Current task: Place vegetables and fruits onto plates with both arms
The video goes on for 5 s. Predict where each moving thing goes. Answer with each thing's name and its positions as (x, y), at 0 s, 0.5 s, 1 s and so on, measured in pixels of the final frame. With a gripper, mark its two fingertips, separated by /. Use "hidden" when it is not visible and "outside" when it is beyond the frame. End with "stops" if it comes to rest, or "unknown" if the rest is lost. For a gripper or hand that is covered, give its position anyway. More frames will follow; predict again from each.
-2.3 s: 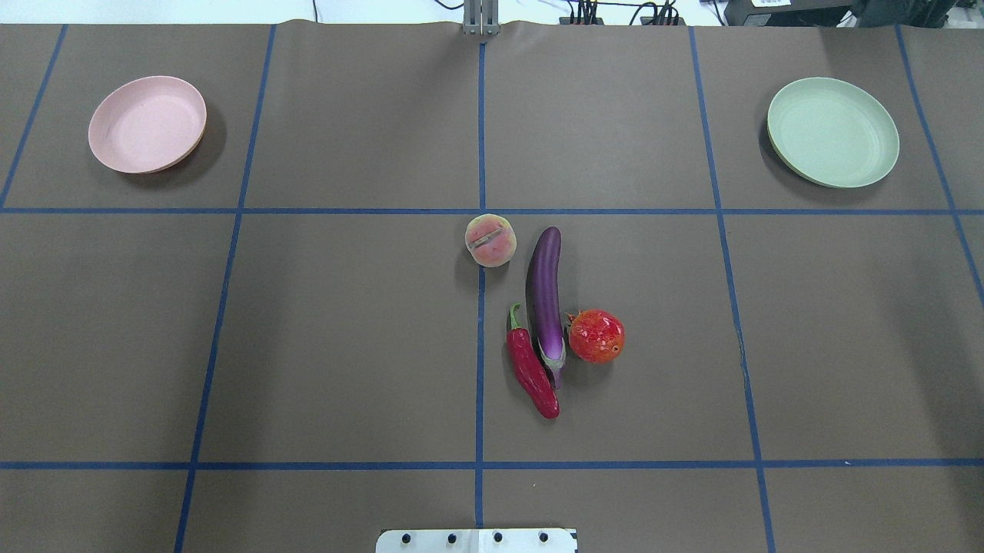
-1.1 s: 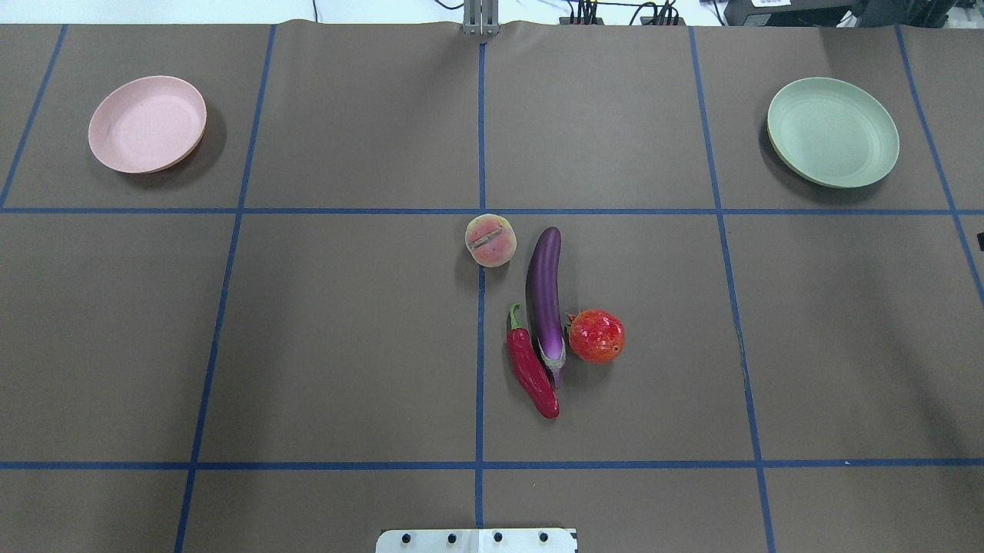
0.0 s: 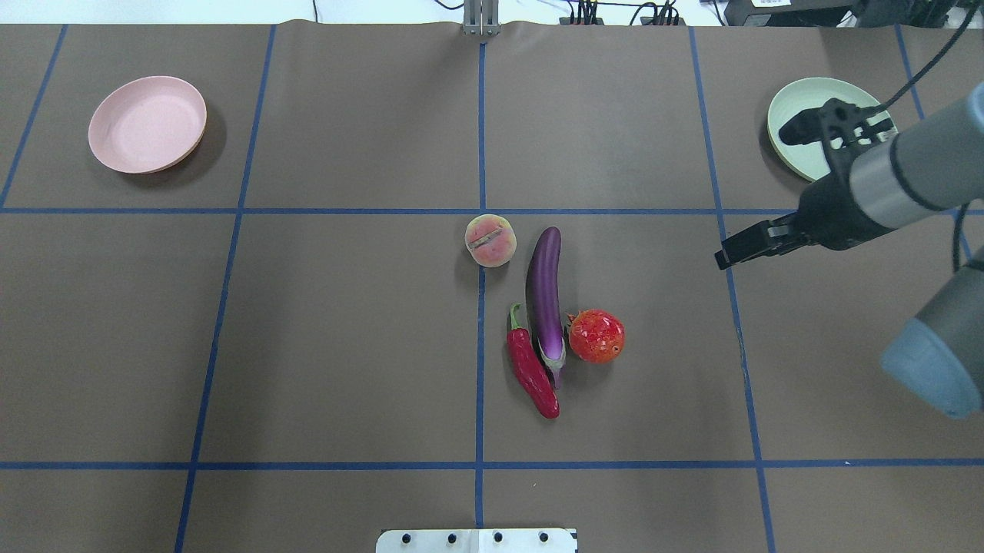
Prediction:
red pomegranate: (597, 335) (597, 335) (597, 335) (597, 335) (598, 336) (599, 328) (641, 246) (729, 158) (785, 121) (813, 104) (815, 98)
robot's right gripper: (722, 261)/(776, 247) (615, 295)/(671, 280) (567, 325)/(622, 308) (565, 340)/(619, 321) (572, 343)/(621, 325) (575, 331)/(622, 315) (614, 249)/(663, 237) (704, 161)/(748, 146) (764, 117)/(805, 105) (790, 108)/(838, 97) (740, 97)/(790, 98)

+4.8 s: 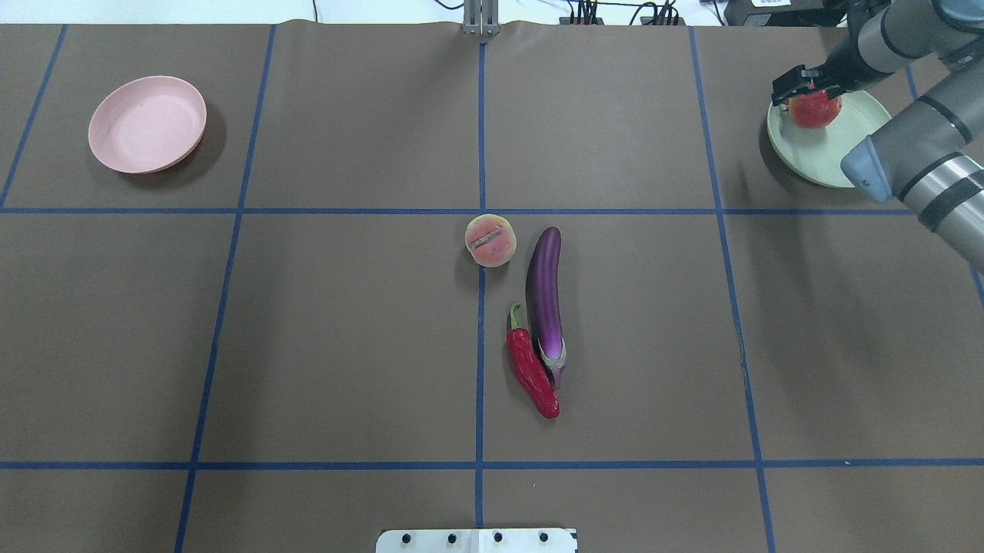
pink peach: (490, 240) (490, 240) (490, 240) (490, 240) (490, 240) (490, 240) (490, 240) (490, 239) (489, 228) (540, 179) (667, 114)
robot's right gripper: (773, 101)/(823, 95) (677, 116)/(728, 123) (577, 190)/(636, 198) (548, 229)/(608, 236) (488, 241)/(551, 246) (459, 225)/(517, 226) (463, 230)/(519, 227) (462, 235)/(517, 232) (459, 233)/(504, 230) (496, 177)/(543, 175) (639, 104)/(684, 94)

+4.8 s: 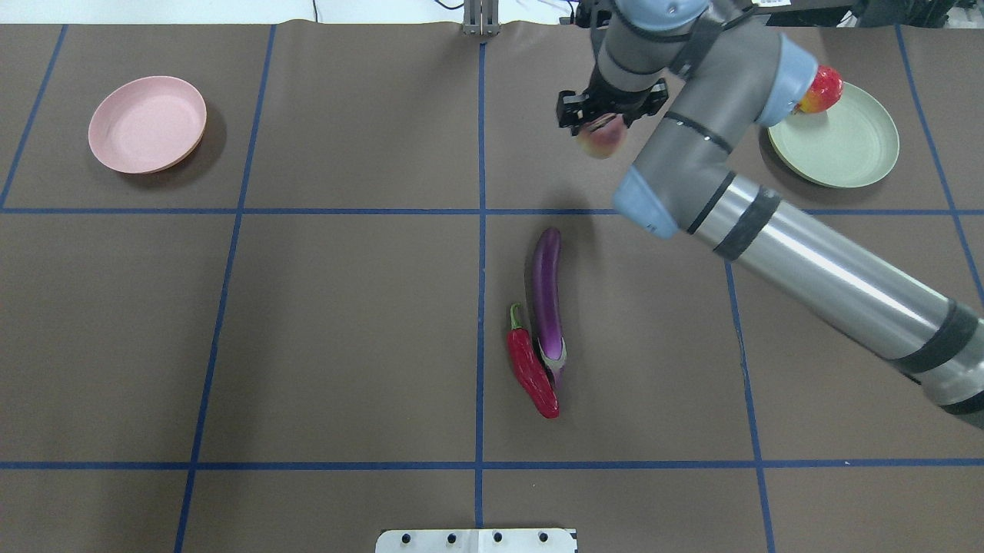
pink peach: (601, 132) (760, 87) (821, 97) (865, 112) (838, 135) (835, 144) stops
robot's left gripper: outside outside outside/(62, 168) (148, 191)/(210, 186) (332, 249)/(394, 237) (458, 300)/(524, 289) (499, 281)/(559, 272) (490, 266)/(547, 262) (503, 261)/(560, 257) (507, 263)/(563, 260) (513, 268)/(563, 266)
robot's right gripper: (572, 131)/(619, 125) (731, 86)/(774, 71) (834, 91)/(873, 73) (841, 116)/(877, 101) (829, 124)/(871, 110) (897, 130)/(950, 118) outside outside outside outside outside

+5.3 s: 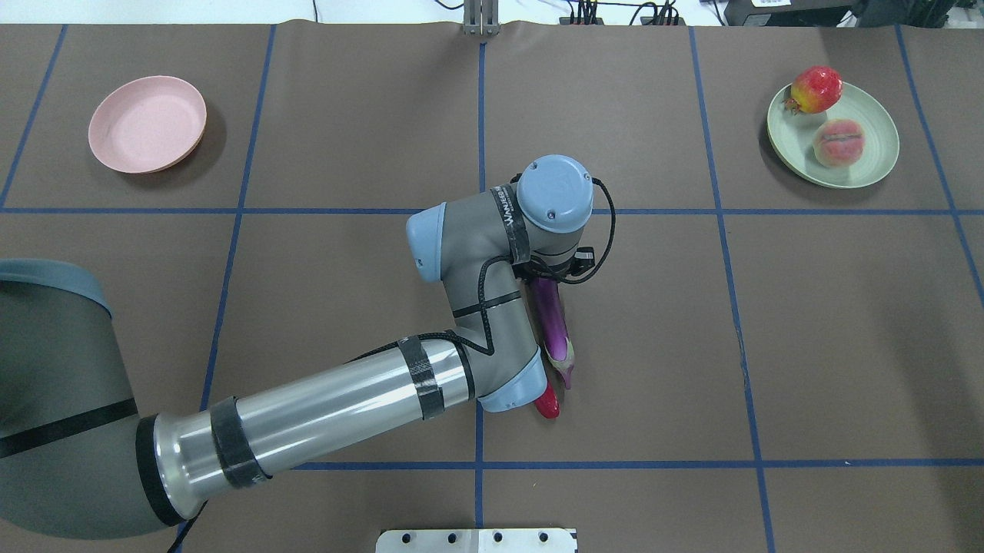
purple eggplant: (549, 304) (546, 273) (543, 242) (457, 163) (325, 120) (185, 109) (132, 118) (117, 131) hidden hidden hidden
robot's left gripper: (526, 279)/(559, 277) (542, 277)/(565, 275) (529, 226)/(552, 223) (450, 146)/(473, 147) (322, 103)/(343, 109) (195, 89)/(214, 98) (135, 98)/(156, 110) (133, 83)/(180, 108) (265, 143)/(319, 150) (438, 267)/(495, 258) (495, 349)/(552, 335)

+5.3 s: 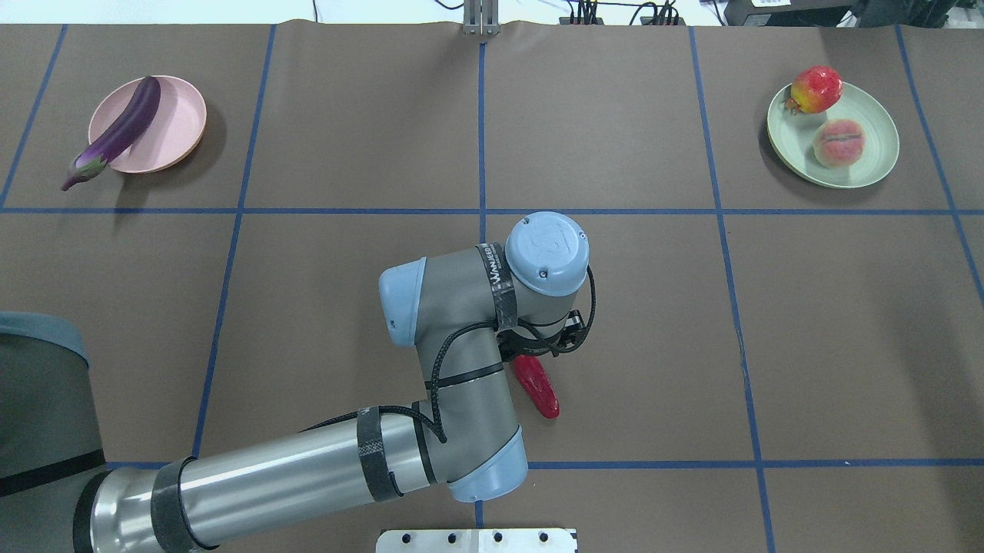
red chili pepper: (530, 366) (524, 344) (517, 322) (449, 276) (323, 205) (198, 135) (161, 119) stops
robot's left gripper: (498, 366)/(552, 352) (497, 362)/(543, 352) (514, 346)/(533, 342) (454, 241)/(475, 241) (310, 146)/(328, 153) (181, 105)/(197, 114) (126, 93)/(154, 108) (111, 82)/(162, 104) (6, 118)/(63, 137) outside outside

